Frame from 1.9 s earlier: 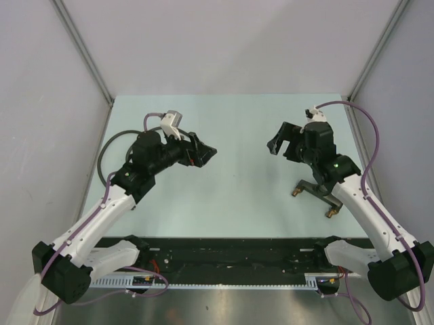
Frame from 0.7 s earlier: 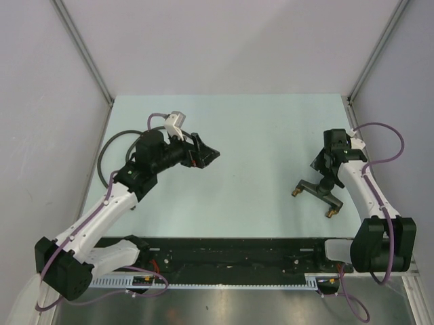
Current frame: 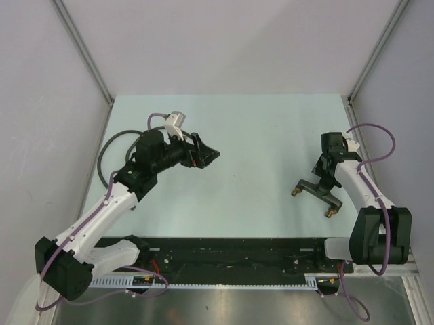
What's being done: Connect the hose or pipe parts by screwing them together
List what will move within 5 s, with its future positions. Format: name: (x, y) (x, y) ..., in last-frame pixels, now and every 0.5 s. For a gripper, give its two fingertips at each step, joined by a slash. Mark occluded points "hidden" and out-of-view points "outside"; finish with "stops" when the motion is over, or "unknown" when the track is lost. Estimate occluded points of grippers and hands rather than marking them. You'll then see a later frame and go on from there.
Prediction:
dark faucet with brass fittings: (321, 190) (292, 177) (282, 173) (271, 168) (261, 163) stops
dark flexible hose: (139, 150) (139, 150) (139, 150) (139, 150) (139, 150) (139, 150) (139, 150) (145, 149) (155, 146) (166, 142) (182, 126)
robot's left gripper: (202, 149)/(219, 152) (200, 148)/(217, 151) (189, 145)/(208, 145) (140, 166)/(156, 152) (124, 195)/(137, 180) (123, 208)/(134, 193) (127, 208)/(132, 200) (134, 199)/(136, 196) (190, 158)/(194, 157) (198, 139)/(202, 139) (240, 79)/(243, 79)
robot's right gripper: (320, 175)/(335, 183) (294, 166)/(305, 168) (257, 149)/(267, 146) (251, 146)/(272, 141) (252, 147)/(274, 143) (252, 154)/(274, 151) (252, 156)/(274, 153) (252, 156)/(274, 153) (252, 161)/(272, 155) (257, 148)/(279, 144) (255, 159)/(277, 156)

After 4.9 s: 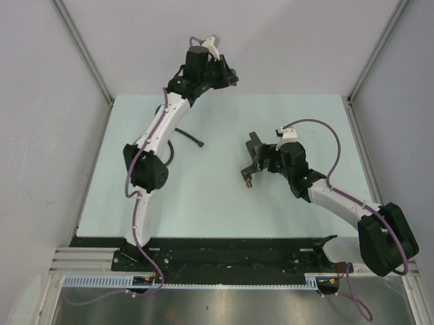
dark faucet with brass fittings: (260, 162) (260, 162) (258, 164) (221, 191) (213, 198) stops
dark flexible hose: (181, 125) (192, 133) (180, 135) (178, 137) (177, 137) (179, 141) (180, 142) (188, 139) (218, 144) (219, 149) (211, 153)
robot's left gripper: (235, 80)/(237, 79) (246, 111)/(248, 111) (210, 130)/(213, 129) (204, 136)/(206, 136) (204, 147)/(205, 146) (213, 164)/(215, 164) (219, 170)/(220, 171) (223, 149)/(225, 150) (270, 127)/(271, 127) (243, 163)/(248, 163) (224, 144)/(237, 145)
robot's right gripper: (256, 159)/(277, 157) (253, 159)/(274, 157) (252, 160)/(263, 156) (213, 197)/(220, 187) (214, 181)/(228, 162) (224, 164)/(235, 143) (217, 167)/(224, 153) (243, 130)/(245, 128) (324, 104)/(327, 104) (280, 162)/(283, 162) (255, 171)/(257, 169)

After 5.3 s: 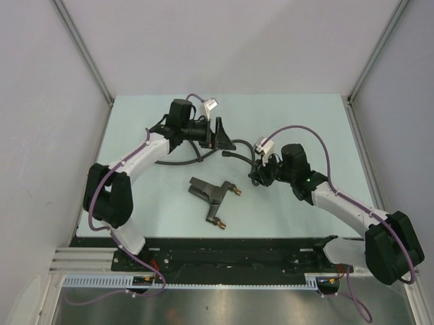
robot's left gripper: (225, 147)/(235, 147) (229, 153)/(233, 154) (231, 158)/(234, 161) (216, 149)/(223, 153) (226, 154)/(229, 158) (228, 154)/(229, 157) (228, 155)/(228, 157) (226, 155)/(228, 157) (228, 160)/(229, 162) (229, 163)/(230, 165) (229, 164)/(230, 166)
robot's right gripper: (249, 174)/(250, 172) (247, 174)/(249, 171) (250, 170)/(252, 168) (249, 172)/(250, 170) (245, 177)/(246, 174) (245, 176)/(246, 174) (245, 176)/(246, 173) (244, 175)/(248, 166) (233, 175)/(237, 159) (230, 166)/(234, 153) (226, 168)/(230, 156)

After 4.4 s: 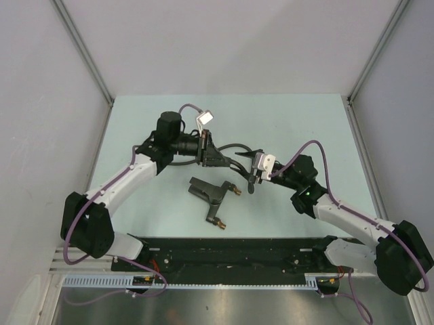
robot's right gripper: (230, 167)/(235, 153) (227, 168)/(231, 155) (225, 168)/(229, 155) (226, 163)/(227, 160) (228, 161)/(229, 159) (227, 164)/(228, 161) (226, 164)/(227, 162) (229, 167)/(231, 163) (228, 169)/(232, 157) (227, 167)/(230, 159) (229, 166)/(230, 162)

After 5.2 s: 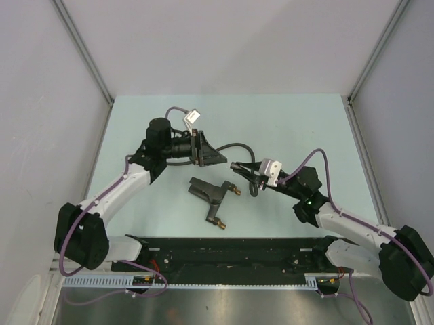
dark faucet with brass fittings: (214, 198) (214, 198) (214, 198) (214, 198) (214, 198) (214, 198) (214, 198) (214, 198) (209, 191) (203, 183) (201, 176)
robot's left gripper: (220, 156)/(226, 159) (206, 166)/(222, 169) (215, 179)/(230, 186) (216, 185)/(229, 191) (221, 187)/(231, 192) (220, 185)/(229, 191) (221, 184)/(229, 190) (222, 185)/(229, 191) (222, 186)/(228, 191) (218, 182)/(223, 186) (205, 163)/(205, 163)
robot's right gripper: (234, 167)/(236, 163) (254, 162)/(256, 160) (263, 162)/(265, 160) (265, 163)/(267, 161) (266, 163)/(268, 161) (266, 163)/(269, 160) (267, 162)/(270, 160) (268, 162)/(271, 160) (268, 162)/(271, 160) (265, 164)/(267, 162) (241, 181)/(242, 178)

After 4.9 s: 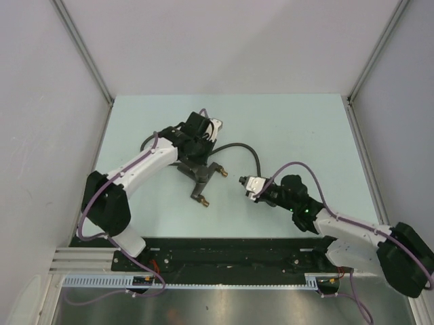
robot's left gripper: (205, 163)/(205, 163) (207, 160)/(218, 165) (211, 160)/(221, 168) (210, 167)/(217, 174) (209, 170)/(211, 172) (199, 170)/(203, 172) (202, 167)/(207, 169) (205, 168)/(209, 170) stops
robot's right gripper: (244, 180)/(245, 177) (241, 176)/(242, 173) (246, 172)/(248, 169) (247, 173)/(249, 170) (246, 173)/(248, 170) (239, 177)/(240, 174) (230, 177)/(231, 174) (226, 173)/(227, 170) stops

